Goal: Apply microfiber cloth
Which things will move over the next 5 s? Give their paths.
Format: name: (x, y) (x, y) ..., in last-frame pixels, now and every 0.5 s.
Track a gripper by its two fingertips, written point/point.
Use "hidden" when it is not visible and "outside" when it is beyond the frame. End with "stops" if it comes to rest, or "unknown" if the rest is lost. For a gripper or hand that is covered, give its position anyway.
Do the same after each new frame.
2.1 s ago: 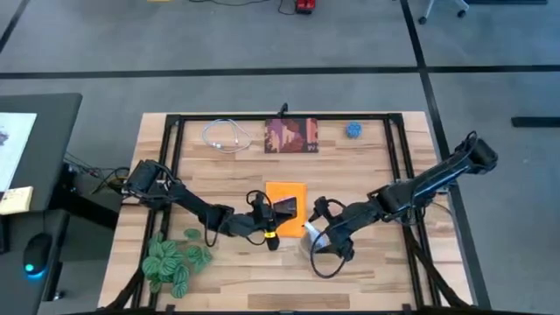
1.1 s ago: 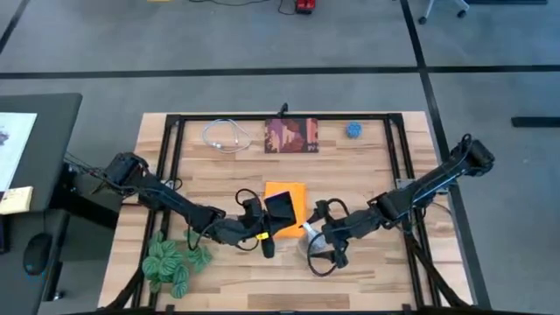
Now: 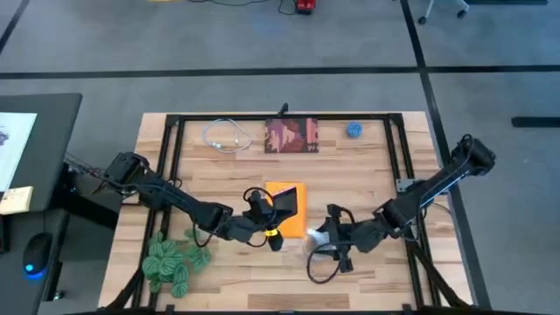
smartphone with pink case: (282, 205) (285, 207) (289, 209) (292, 210) (293, 210) (292, 212) (290, 215) (289, 219) (286, 217) (285, 216) (282, 213)
clear spray bottle: (320, 243) (334, 233) (348, 223) (360, 215) stops
left gripper: (291, 210)/(287, 208) (293, 213)/(288, 210) (294, 215)/(290, 211) (295, 217)/(291, 213) (295, 218)/(291, 214) (294, 220)/(289, 215) (293, 222)/(288, 218) (290, 224)/(286, 220) (287, 221)/(283, 217) (285, 220)/(281, 215) (280, 217)/(277, 213)
right gripper: (313, 232)/(315, 247) (329, 219)/(329, 235) (344, 206)/(344, 223) (357, 194)/(356, 212) (355, 190)/(355, 209) (318, 202)/(322, 224) (285, 199)/(293, 220) (287, 202)/(295, 221) (288, 202)/(296, 221) (291, 199)/(299, 217) (296, 205)/(302, 222)

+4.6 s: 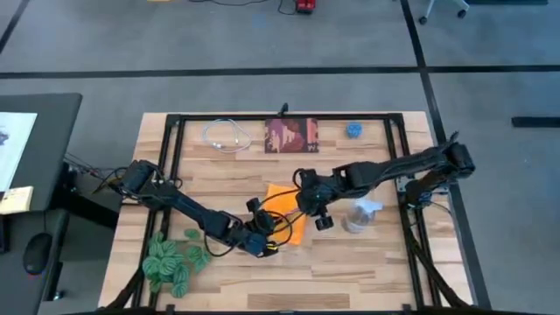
smartphone with pink case: (285, 216) (282, 212) (278, 208) (281, 210) (281, 209) (273, 208) (266, 205) (267, 206) (272, 208) stops
left gripper: (284, 220)/(281, 215) (279, 216)/(276, 212) (274, 213)/(270, 209) (277, 214)/(273, 211) (277, 213)/(273, 209) (272, 212)/(269, 208) (260, 212)/(257, 209) (260, 217)/(260, 213) (267, 222)/(270, 217) stops
right gripper: (292, 198)/(299, 216) (297, 207)/(303, 224) (303, 217)/(306, 231) (303, 218)/(306, 231) (301, 218)/(303, 231) (295, 192)/(296, 204) (290, 183)/(292, 191) (288, 189)/(291, 198) (286, 201)/(290, 212) (277, 206)/(283, 221) (276, 207)/(279, 222)

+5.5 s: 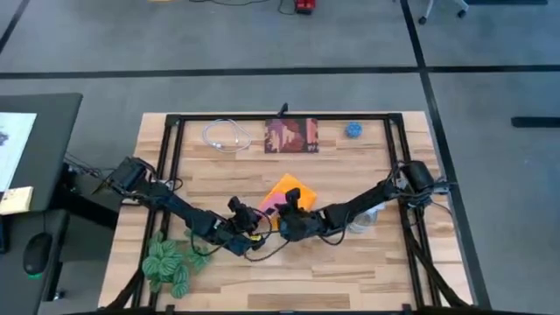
smartphone with pink case: (275, 207) (275, 207) (275, 207) (277, 209) (271, 207) (275, 207) (277, 202) (274, 202) (262, 198) (259, 203) (262, 212)
orange microfiber cloth: (288, 206) (288, 209) (288, 212) (288, 212) (288, 212) (290, 212) (290, 212) (287, 214) (274, 214) stops
clear spray bottle: (363, 216) (365, 211) (367, 207) stops
left gripper: (270, 216)/(272, 211) (270, 217)/(269, 210) (270, 218)/(267, 210) (271, 215)/(269, 210) (271, 213)/(267, 208) (273, 207)/(269, 204) (275, 203)/(270, 200) (272, 203)/(268, 200) (259, 200)/(255, 197) (256, 205)/(253, 201) (260, 213)/(257, 210)
right gripper: (274, 205)/(278, 220) (277, 203)/(280, 214) (280, 202)/(282, 207) (281, 206)/(283, 211) (286, 192)/(289, 203) (302, 186)/(305, 196) (308, 190)/(312, 202) (303, 194)/(304, 208) (285, 206)/(286, 215) (281, 210)/(282, 218) (285, 205)/(286, 216)

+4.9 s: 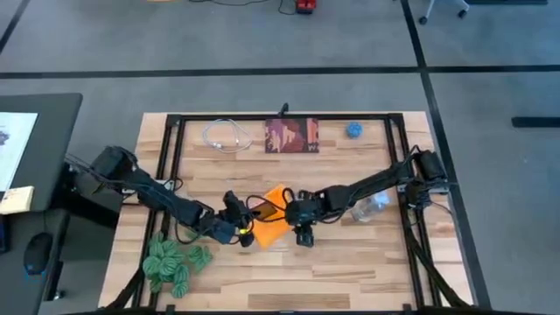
orange microfiber cloth: (272, 215) (275, 214) (276, 214) (275, 216) (272, 225) (265, 227) (265, 234) (267, 229) stops
right gripper: (284, 208)/(285, 219) (290, 192)/(291, 203) (291, 186)/(293, 194) (295, 190)/(297, 197) (283, 231)/(283, 234) (269, 220)/(270, 223) (267, 225)/(268, 228) (264, 219)/(264, 223) (263, 219)/(263, 223) (262, 220)/(262, 224) (270, 220)/(269, 223)

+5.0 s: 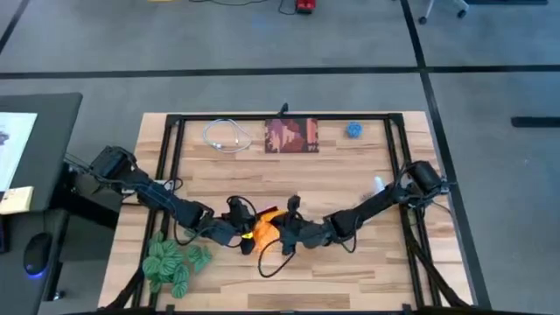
orange microfiber cloth: (269, 230) (268, 228) (272, 229) (273, 230) (271, 231) (280, 230) (286, 233) (282, 239) (273, 239) stops
right gripper: (270, 220)/(269, 223) (267, 217)/(266, 220) (276, 219)/(274, 222) (274, 221)/(272, 225) (269, 223)/(268, 227) (277, 223)/(277, 227) (286, 231)/(285, 235) (284, 239)/(283, 243) (275, 229)/(274, 233) (278, 226)/(278, 230) (280, 226)/(279, 229)

